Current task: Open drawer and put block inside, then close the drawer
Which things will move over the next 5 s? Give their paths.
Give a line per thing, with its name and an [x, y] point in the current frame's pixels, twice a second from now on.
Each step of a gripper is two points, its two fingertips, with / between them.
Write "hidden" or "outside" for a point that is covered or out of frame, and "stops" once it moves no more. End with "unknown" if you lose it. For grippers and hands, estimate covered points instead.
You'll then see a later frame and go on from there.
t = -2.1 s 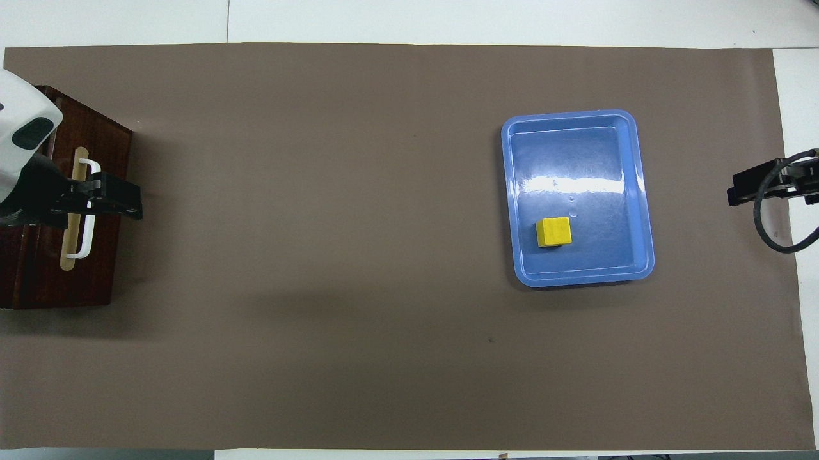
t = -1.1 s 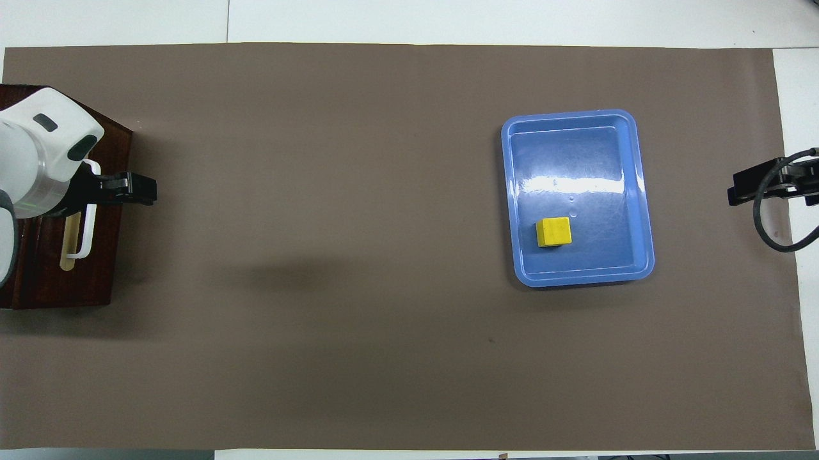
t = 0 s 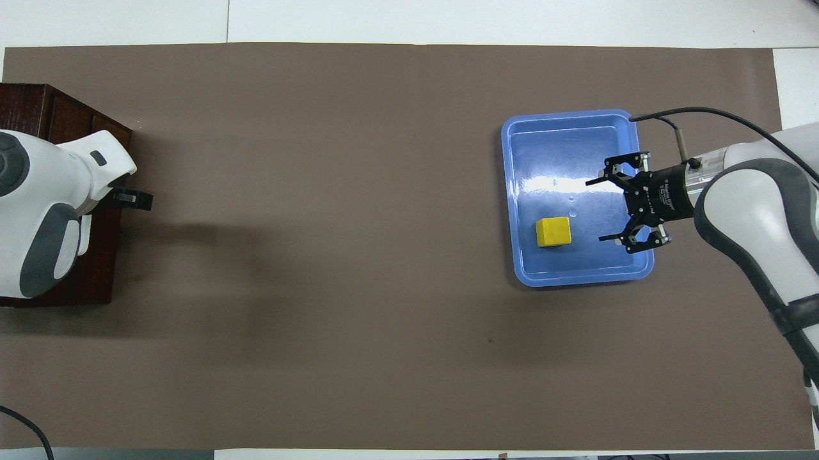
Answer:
yellow block: [553, 231] [553, 231] [553, 231] [553, 231] [553, 231] [552, 230] [548, 215] [504, 192] [433, 186] [393, 194] [394, 194]
wooden drawer with white handle: [54, 203] [66, 202] [90, 201] [97, 201] [97, 201] hidden [97, 201] stops
robot's left gripper: [136, 200]/[79, 191] [159, 199]/[104, 191] [224, 202]/[170, 198] [223, 201]/[168, 201] [248, 199]/[190, 231] [298, 207]/[275, 266] [298, 200]/[289, 257] [305, 188]/[303, 243] [337, 176]/[338, 231] [370, 181]/[374, 236] [373, 166]/[383, 220]
robot's right gripper: [601, 235]/[588, 185] [563, 242]/[555, 197] [558, 244]/[550, 200] [559, 246]/[550, 202] [562, 248]/[552, 204] [557, 244]/[550, 211] [555, 236]/[550, 210] [512, 199]/[506, 170] [422, 203]/[418, 171] [398, 211]/[396, 179] [396, 212]/[395, 180]

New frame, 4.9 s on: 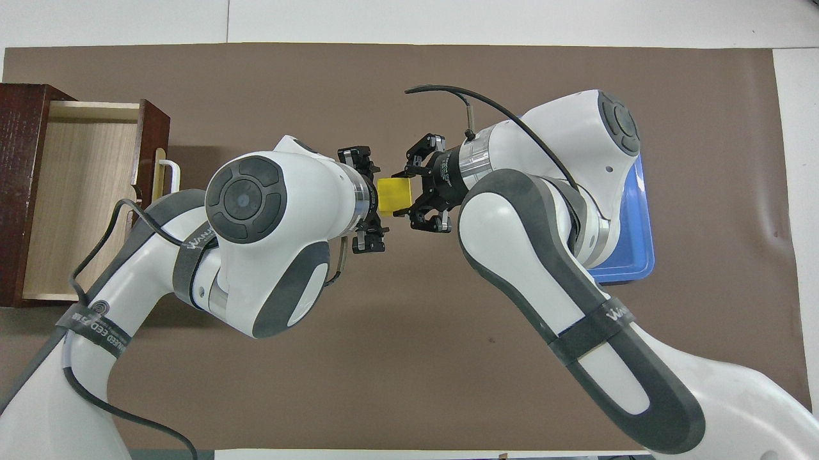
yellow block: [394, 194] [394, 193] [397, 193] [397, 193] [397, 196] [324, 190] [162, 171] [95, 187] [95, 208] [100, 211] hidden
robot's left gripper: [372, 170]/[381, 225] [375, 167]/[385, 221] [380, 177]/[387, 212] [380, 178]/[386, 212] [381, 183]/[386, 214] [313, 169]/[315, 201] [113, 146]/[110, 184] [53, 168]/[45, 202] [84, 186]/[74, 221] [175, 169]/[149, 220] [151, 177]/[130, 226]
robot's right gripper: [397, 211]/[396, 180] [398, 210]/[396, 178] [398, 211]/[397, 179] [398, 211]/[396, 180] [403, 216]/[401, 166] [404, 216]/[403, 162] [453, 198]/[452, 143] [555, 192]/[547, 134] [666, 220]/[633, 164] [777, 224]/[716, 192] outside/[753, 183]

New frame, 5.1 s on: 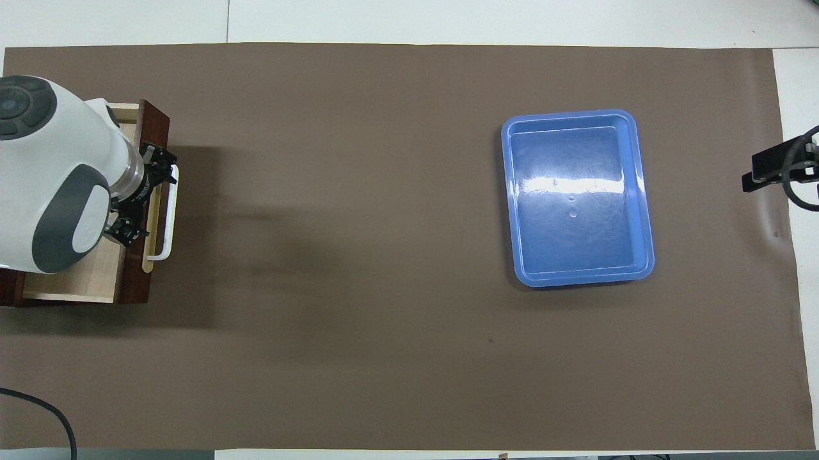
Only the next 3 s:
wooden drawer with white handle: [95, 202] [70, 201] [58, 202] stops
robot's left gripper: [139, 174]/[119, 224] [72, 176]/[52, 225] [131, 185]/[87, 227] [150, 219]/[86, 241] [170, 216]/[106, 225] [146, 208]/[80, 213] [135, 198]/[69, 206]
robot's right gripper: outside/[755, 187] [803, 212]/[733, 210] [776, 212]/[711, 210] [787, 207]/[720, 204] [786, 207]/[719, 205] [788, 207]/[721, 205] [795, 207]/[726, 205]

